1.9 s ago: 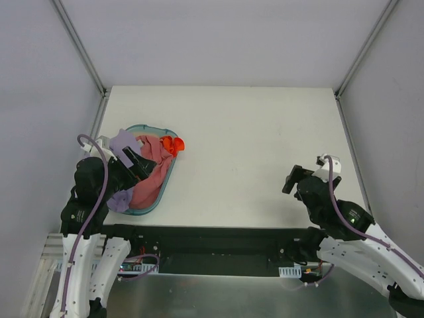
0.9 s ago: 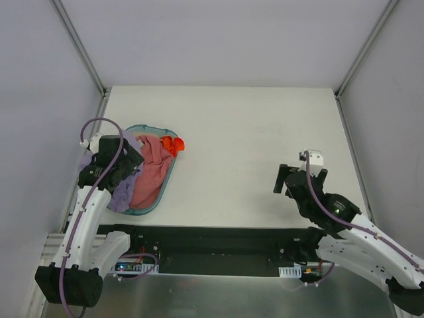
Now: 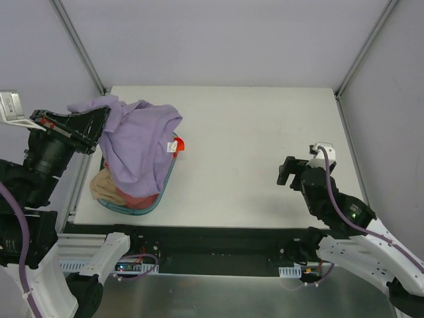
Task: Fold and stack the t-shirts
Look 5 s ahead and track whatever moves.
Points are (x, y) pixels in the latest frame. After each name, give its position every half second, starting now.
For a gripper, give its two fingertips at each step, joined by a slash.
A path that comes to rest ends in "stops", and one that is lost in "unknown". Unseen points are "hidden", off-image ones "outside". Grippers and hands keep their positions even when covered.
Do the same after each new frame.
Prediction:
purple t-shirt: (137, 142) (196, 136) (263, 172) (264, 172) (264, 172) (264, 172) (264, 172) (257, 153) (260, 166) (259, 170) (263, 174)
robot's left gripper: (109, 103)/(110, 103) (210, 102)/(210, 102) (199, 157)/(221, 160) (197, 169)/(219, 170) (204, 167)/(224, 166) (217, 168)/(234, 168) (230, 165)/(231, 165) (217, 129)/(217, 129) (178, 113)/(179, 113) (176, 121)/(176, 121) (206, 134)/(207, 134)
robot's right gripper: (281, 166)/(307, 169) (285, 160)/(311, 162) (287, 167)/(315, 168) (256, 180)/(280, 177) (244, 186)/(256, 183) (268, 182)/(268, 182) (285, 181)/(286, 181) (315, 145)/(315, 145) (365, 126)/(365, 126) (357, 133)/(357, 133) (318, 124)/(318, 125)

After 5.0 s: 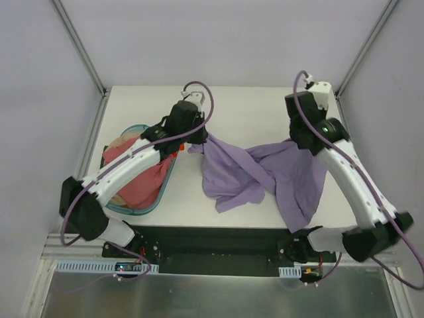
purple t-shirt: (264, 175) (258, 168) (258, 166) (258, 166) (258, 166) (249, 179) (246, 186) (243, 182) (245, 165) stops
robot's left gripper: (206, 133)/(207, 133) (193, 132)/(214, 131) (198, 188)/(220, 191) (209, 203)/(230, 206) (231, 202)/(232, 202) (208, 196)/(208, 196) (197, 196)/(197, 196) (191, 186)/(192, 186) (207, 168)/(207, 168) (202, 187)/(203, 187) (201, 189)/(202, 188)
robot's right gripper: (317, 124)/(317, 124) (299, 134)/(324, 137) (275, 194)/(300, 198) (273, 210)/(295, 214) (278, 201)/(279, 202) (282, 198)/(288, 198) (256, 222)/(277, 220) (247, 209)/(270, 208) (265, 167)/(287, 169) (255, 196)/(276, 197) (261, 198)/(267, 199)

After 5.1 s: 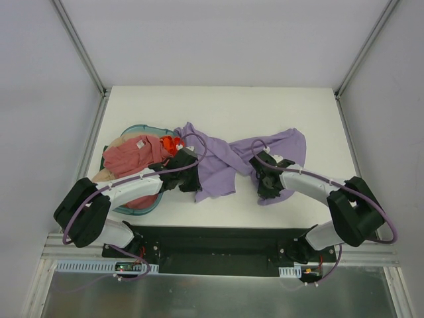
purple t-shirt: (244, 164) (239, 156) (250, 169) (260, 185) (262, 173) (263, 171) (263, 171) (263, 171) (263, 171) (268, 169) (279, 158)
robot's left gripper: (201, 189)/(202, 188) (198, 158)/(199, 158) (133, 112)/(134, 112) (152, 110)/(152, 110) (198, 129)/(198, 129) (199, 134)/(199, 134) (201, 139)/(201, 139) (201, 140)/(201, 140) (201, 140)/(201, 140) (200, 137)/(201, 137) (163, 98)/(164, 98)
robot's right gripper: (265, 198)/(265, 198) (282, 164)/(282, 164) (383, 127)/(383, 127) (380, 139)/(380, 139) (318, 127)/(322, 129) (304, 147)/(327, 157) (283, 209)/(301, 222) (283, 211)/(294, 219) (286, 214)/(291, 217) (294, 191)/(294, 191) (376, 134)/(376, 134)

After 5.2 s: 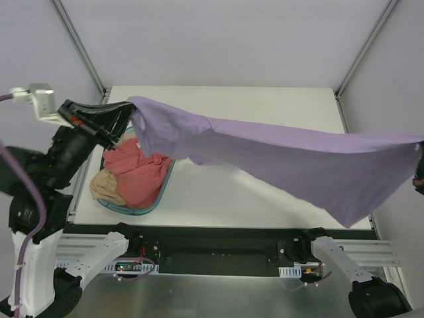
purple t-shirt: (285, 154) (260, 174) (250, 176) (248, 176) (248, 176) (248, 176) (248, 175) (248, 174) (248, 173) stops
robot's left gripper: (137, 99)/(138, 99) (152, 68)/(152, 68) (194, 93)/(204, 92) (190, 107)/(209, 104) (210, 136)/(230, 134) (212, 128)/(228, 124) (211, 125)/(221, 118) (217, 116)/(219, 113) (225, 101)/(226, 101) (224, 96)/(235, 84) (217, 99)/(234, 93)
robot's right gripper: outside outside (338, 105)/(340, 106) (305, 119)/(326, 126) (283, 160)/(304, 169) (269, 172)/(289, 181) (268, 176)/(288, 185) (270, 175)/(290, 183) (270, 177)/(290, 185) (270, 176)/(291, 184) (274, 168)/(295, 175)

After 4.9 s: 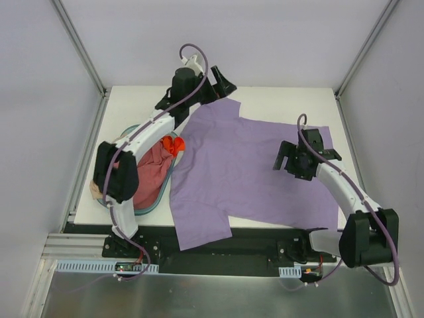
purple t-shirt: (248, 171) (248, 171) (247, 170) (245, 169) (242, 165) (241, 154) stops
teal basket of clothes: (137, 170) (137, 170) (133, 171) (128, 171) (125, 172) stops
robot's left gripper: (219, 93)/(235, 87) (200, 156)/(219, 152) (190, 152)/(210, 147) (180, 148)/(199, 141) (176, 147)/(194, 139) (180, 138)/(196, 129) (188, 132)/(208, 126) (174, 207)/(194, 204) (176, 227)/(193, 224) (181, 227)/(191, 225) (188, 228)/(189, 227)
robot's right gripper: (274, 168)/(295, 175) (276, 175)/(297, 183) (280, 174)/(301, 181) (291, 150)/(311, 160) (289, 143)/(307, 151) (288, 128)/(307, 135) (309, 125)/(331, 136) (306, 171)/(327, 184) (306, 175)/(327, 188) (306, 176)/(327, 189) (310, 179)/(332, 193)

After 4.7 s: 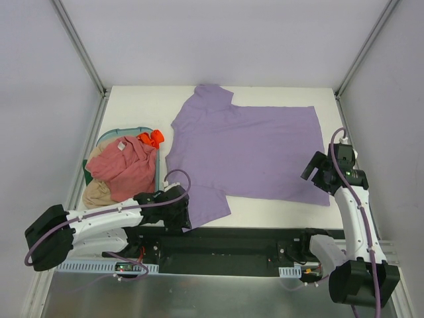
purple t-shirt: (241, 154) (241, 153) (242, 152) (242, 152) (242, 152) (242, 150) (242, 148) (242, 143) (242, 137) stops
robot's left gripper: (183, 228)/(191, 227) (193, 222)/(193, 222) (201, 204)/(201, 204) (199, 200)/(199, 200) (199, 199)/(199, 199) (196, 195)/(196, 195) (197, 176)/(197, 176) (194, 152)/(194, 152) (191, 136)/(192, 136) (193, 125)/(193, 125) (187, 122)/(188, 122)
robot's right gripper: (307, 177)/(329, 190) (316, 181)/(336, 197) (316, 195)/(332, 214) (314, 191)/(328, 209) (318, 194)/(326, 205) (318, 193)/(318, 193) (319, 179)/(319, 179) (320, 163)/(320, 163) (319, 152)/(319, 152) (320, 151)/(320, 151) (322, 151)/(322, 151)

